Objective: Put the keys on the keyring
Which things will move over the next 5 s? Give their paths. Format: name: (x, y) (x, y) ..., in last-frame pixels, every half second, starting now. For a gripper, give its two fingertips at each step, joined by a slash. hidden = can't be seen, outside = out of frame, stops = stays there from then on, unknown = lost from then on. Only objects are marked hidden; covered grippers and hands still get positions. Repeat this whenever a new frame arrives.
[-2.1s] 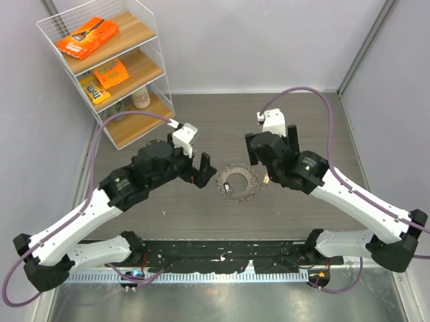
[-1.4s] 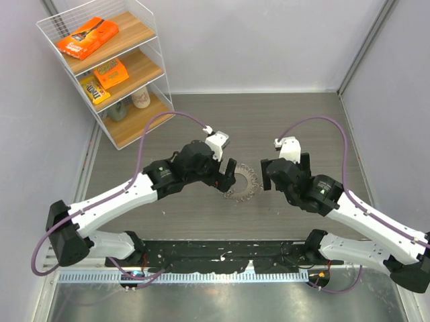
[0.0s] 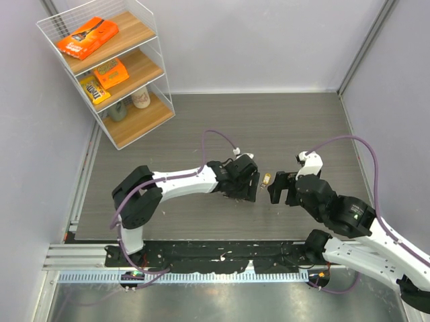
metal disc with keyrings: (239, 182) (239, 182) (239, 184) (238, 184) (235, 187) (232, 198) (226, 208) (231, 233) (222, 242) stops
robot's left gripper: (237, 196)/(254, 198) (237, 198)/(250, 200) (242, 198)/(245, 199) (240, 200)/(241, 200) (233, 202)/(233, 202) (228, 198)/(228, 198) (224, 208)/(224, 208) (226, 217)/(226, 218) (226, 217)/(226, 217) (201, 208)/(208, 214) (178, 206)/(192, 211)
robot's right gripper: (269, 188)/(293, 186) (268, 191)/(291, 188) (266, 193)/(289, 189) (263, 194)/(286, 190) (261, 194)/(283, 190) (254, 198)/(275, 190) (245, 209)/(258, 193) (241, 216)/(245, 203) (237, 222)/(238, 209) (233, 244)/(236, 228) (220, 258)/(222, 239)

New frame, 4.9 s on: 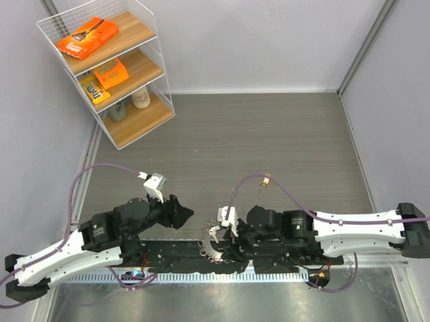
metal disc with keyrings: (222, 242) (222, 242) (222, 242) (222, 241) (222, 240) (221, 239) (220, 238) (218, 248) (213, 256) (214, 255) (214, 252)
robot's left gripper: (179, 205)/(193, 210) (176, 208)/(190, 213) (176, 209)/(190, 215) (177, 209)/(191, 215) (178, 210)/(192, 216) (179, 210)/(193, 216) (188, 214)/(199, 223) (207, 227)/(208, 244) (214, 231)/(210, 251) stops
robot's right gripper: (222, 257)/(223, 239) (218, 260)/(221, 244) (214, 263)/(219, 249) (218, 267)/(224, 255) (221, 263)/(223, 259) (221, 260)/(221, 260) (219, 253)/(219, 253) (225, 254)/(225, 253) (222, 251)/(222, 251) (219, 244)/(219, 244) (218, 241)/(218, 241)

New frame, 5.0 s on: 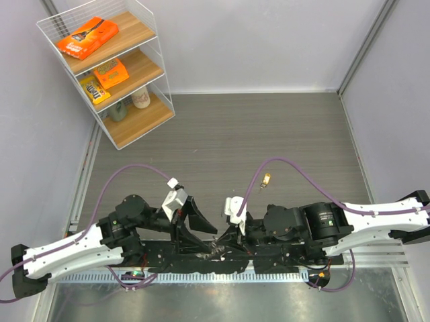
robot's left gripper: (217, 232)/(213, 249) (219, 233)/(215, 248) (219, 237)/(216, 246) (219, 240)/(217, 245) (218, 240)/(217, 245) (219, 239)/(218, 243) (218, 241)/(217, 245) (216, 241)/(215, 245) (216, 241)/(215, 245) (213, 242)/(212, 246) (211, 243)/(210, 247)
robot's right gripper: (218, 241)/(218, 241) (216, 241)/(216, 241) (215, 241)/(215, 241) (213, 241)/(213, 241) (213, 241)/(213, 239) (214, 240)/(216, 228) (232, 210)/(238, 199) (253, 193)/(263, 190) (259, 187)/(268, 186) (258, 176)/(268, 175) (258, 178)/(267, 178)

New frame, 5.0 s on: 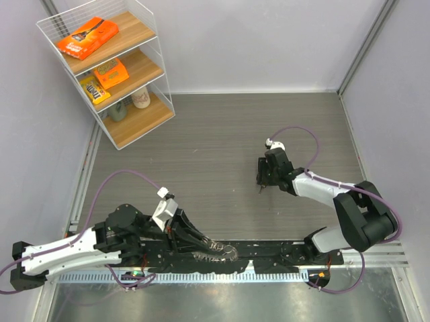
metal disc with keyrings: (214, 250) (214, 250) (215, 250) (216, 248) (218, 232) (221, 217) (221, 203) (212, 202) stops
key with yellow tag: (265, 180) (263, 182) (262, 185) (259, 184) (251, 196) (243, 208) (235, 217) (228, 209) (225, 206) (227, 203) (231, 200)
robot's left gripper: (211, 243)/(210, 247) (211, 243)/(210, 247) (212, 243)/(211, 247) (215, 238)/(215, 242) (217, 219)/(218, 223) (220, 208)/(220, 212) (221, 202)/(222, 206) stops
robot's right gripper: (258, 179)/(267, 178) (259, 180)/(264, 180) (262, 181)/(263, 181) (260, 177)/(260, 177) (255, 186)/(255, 186) (246, 204)/(246, 204) (233, 207)/(233, 207) (225, 199)/(225, 199) (221, 196)/(221, 196) (225, 193)/(225, 193) (231, 191)/(231, 191)

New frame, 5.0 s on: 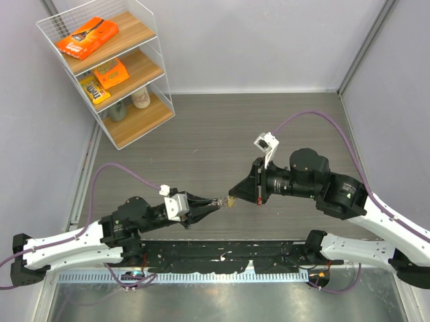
metal disc with keyrings: (213, 202) (213, 194) hidden (207, 192) (210, 205) (209, 207) (208, 209) (208, 209) (209, 207) (207, 202) (204, 200)
key with yellow tag: (231, 200) (224, 202) (241, 201) (238, 203) (226, 208) (225, 210) (224, 213) (222, 213) (222, 212) (219, 206) (216, 203)
robot's left gripper: (217, 201)/(219, 205) (218, 192)/(220, 196) (208, 180)/(210, 183) (209, 192)/(211, 196) (217, 205)/(217, 209) (217, 208)/(218, 212) (217, 208)/(218, 212) (218, 208)/(218, 212) (218, 206)/(219, 210) (218, 198)/(220, 202) (219, 189)/(221, 193)
robot's right gripper: (230, 192)/(230, 192) (225, 193)/(225, 193) (243, 192)/(243, 192) (239, 196)/(239, 196) (226, 201)/(226, 201) (225, 203)/(225, 203) (221, 204)/(221, 204) (220, 204)/(220, 204) (220, 204)/(220, 204) (216, 199)/(216, 199) (207, 194)/(207, 194)

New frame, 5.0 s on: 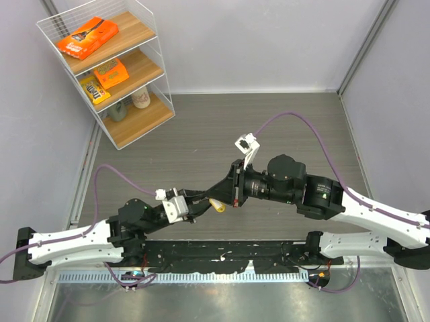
metal disc with keyrings: (204, 200) (204, 201) (205, 199) (201, 199) (201, 199) (203, 199) (211, 197) (219, 185) (198, 183) (190, 193) (186, 194)
key with yellow tag: (216, 203) (209, 209) (211, 209) (204, 209) (205, 209) (210, 216) (229, 251) (225, 248) stops
robot's left gripper: (219, 189)/(221, 193) (217, 192)/(219, 197) (213, 194)/(215, 199) (210, 193)/(211, 198) (211, 193)/(212, 198) (213, 191)/(214, 195) (221, 192)/(223, 196) (215, 186)/(217, 190) (195, 180)/(197, 183) (190, 189)/(192, 192) (183, 190)/(186, 193)
robot's right gripper: (206, 194)/(206, 194) (204, 197)/(205, 197) (206, 200)/(208, 197) (200, 199)/(202, 197) (200, 200)/(200, 199) (200, 199)/(201, 199) (204, 202)/(204, 202) (226, 215)/(230, 208) (236, 245)/(242, 238) (232, 255)/(239, 253) (228, 256)/(235, 255)

